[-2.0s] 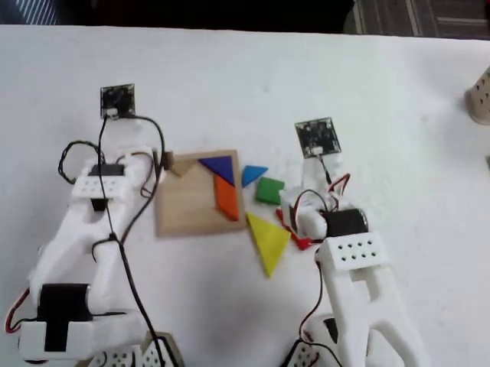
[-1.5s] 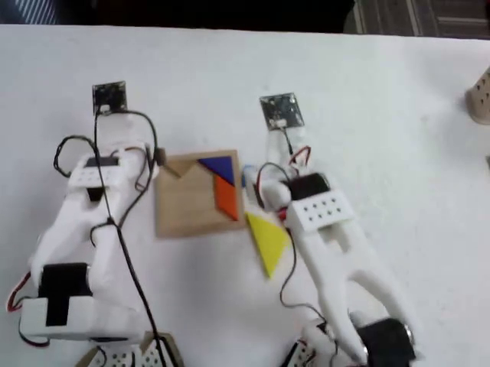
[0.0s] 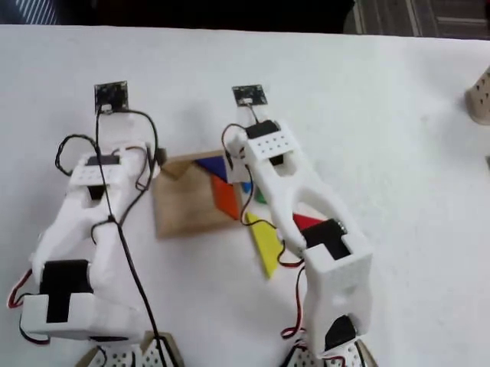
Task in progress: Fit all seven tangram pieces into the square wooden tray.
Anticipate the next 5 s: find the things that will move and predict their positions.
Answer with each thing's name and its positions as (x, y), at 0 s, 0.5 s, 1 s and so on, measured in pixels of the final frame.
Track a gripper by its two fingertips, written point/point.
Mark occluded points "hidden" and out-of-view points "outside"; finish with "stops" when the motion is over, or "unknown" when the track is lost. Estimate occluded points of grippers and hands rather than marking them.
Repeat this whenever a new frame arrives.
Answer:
right gripper: (238, 180)/(260, 174) (233, 178)/(258, 180) (234, 176)/(259, 180) (240, 174)/(264, 180) (245, 174)/(266, 180) (238, 180)/(260, 174) (234, 183)/(256, 173) (237, 180)/(259, 173) (231, 192)/(252, 183) (219, 204)/(240, 193) (214, 206)/(236, 196)

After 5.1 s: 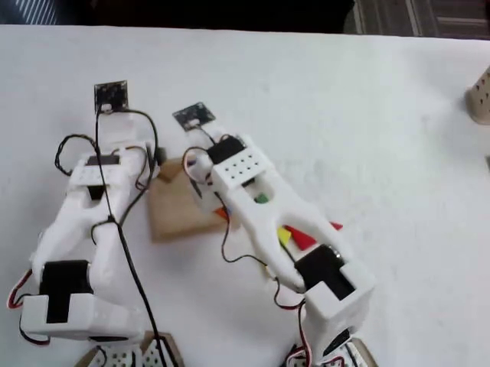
small blue triangle: hidden (227, 199) (227, 199) hidden hidden hidden hidden (199, 205) (204, 207) hidden hidden
left gripper: (162, 156)/(132, 159) (156, 161)/(136, 161) (204, 194)/(186, 187) (228, 203)/(214, 193) (230, 205)/(217, 195) (219, 203)/(205, 195) (208, 202)/(195, 196) (198, 202)/(186, 196) (201, 199)/(189, 194) (208, 211)/(196, 204) (207, 210)/(195, 203)
right gripper: (214, 206)/(236, 196) (245, 184)/(266, 178) (283, 159)/(305, 158) stops

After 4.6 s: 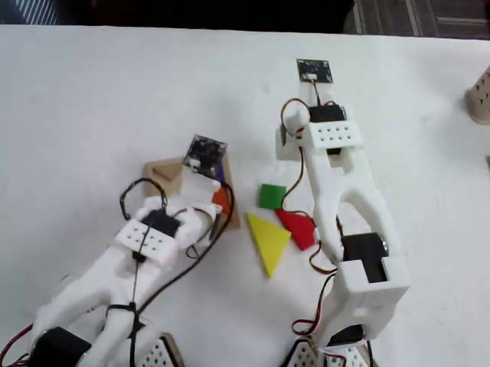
left gripper: (210, 214)/(198, 206) (207, 209)/(195, 203) (203, 205)/(191, 198) (200, 199)/(188, 193) (202, 192)/(189, 187) (198, 188)/(186, 183) (194, 186)/(182, 182) (195, 183)/(183, 179) (185, 172)/(172, 167) (158, 167)/(144, 164) (158, 167)/(144, 164)
right gripper: (287, 158)/(309, 158) (286, 161)/(308, 160) (286, 162)/(307, 161) (286, 162)/(307, 161) (286, 162)/(307, 161) (286, 162)/(307, 161) (286, 162)/(307, 161) (286, 162)/(307, 161) (283, 167)/(305, 166) (271, 188)/(296, 188) (262, 201)/(288, 200)

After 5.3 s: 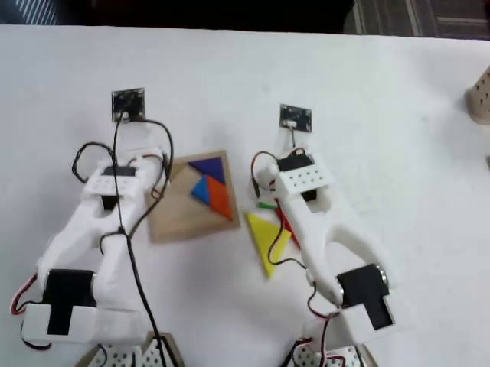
green square: (272, 196) (269, 196) (273, 196) hidden hidden hidden hidden hidden hidden (206, 189) hidden
left gripper: (158, 167)/(144, 164) (158, 167)/(144, 164) (158, 167)/(144, 164) (143, 167)/(129, 166) (125, 167)/(111, 167) (106, 167)/(92, 169) (101, 169)/(87, 172) (100, 170)/(86, 173) (110, 167)/(96, 169) (147, 176)/(134, 174) (212, 206)/(200, 199)
right gripper: (261, 200)/(287, 200) (255, 195)/(283, 193) (259, 194)/(285, 193) (242, 193)/(267, 188) (221, 192)/(244, 183) (199, 191)/(221, 178) (193, 198)/(215, 183) (192, 201)/(216, 185) (219, 192)/(244, 179) (251, 179)/(275, 170) (261, 171)/(285, 164)

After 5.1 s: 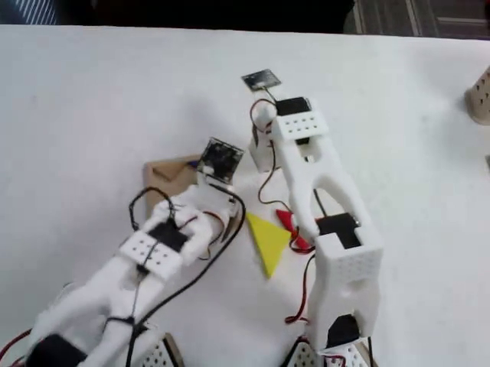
green square: hidden (206, 187) hidden hidden (189, 173) hidden hidden hidden hidden hidden hidden
left gripper: (225, 212)/(214, 203) (226, 202)/(214, 194) (209, 191)/(197, 185) (195, 184)/(182, 179) (181, 178)/(168, 174) (194, 175)/(181, 171) (209, 175)/(196, 170) (202, 179)/(189, 175) (197, 185)/(184, 180) (198, 189)/(185, 184) (199, 194)/(186, 189)

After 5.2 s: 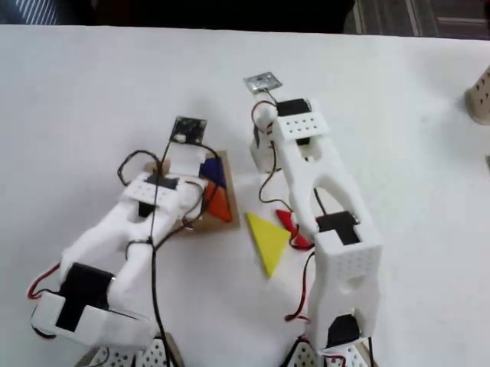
green square: hidden hidden (188, 174) (189, 174) (191, 174) (193, 175) (195, 176) stops
left gripper: (199, 196)/(186, 190) (192, 191)/(179, 185) (185, 186)/(172, 180) (180, 181)/(167, 176) (180, 177)/(167, 173) (184, 178)/(171, 174) (190, 184)/(177, 179) (189, 184)/(176, 179) (182, 178)/(169, 174) (178, 176)/(165, 172) (185, 179)/(171, 175)
right gripper: (263, 171)/(287, 164) (268, 169)/(292, 163) (273, 167)/(297, 161) stops

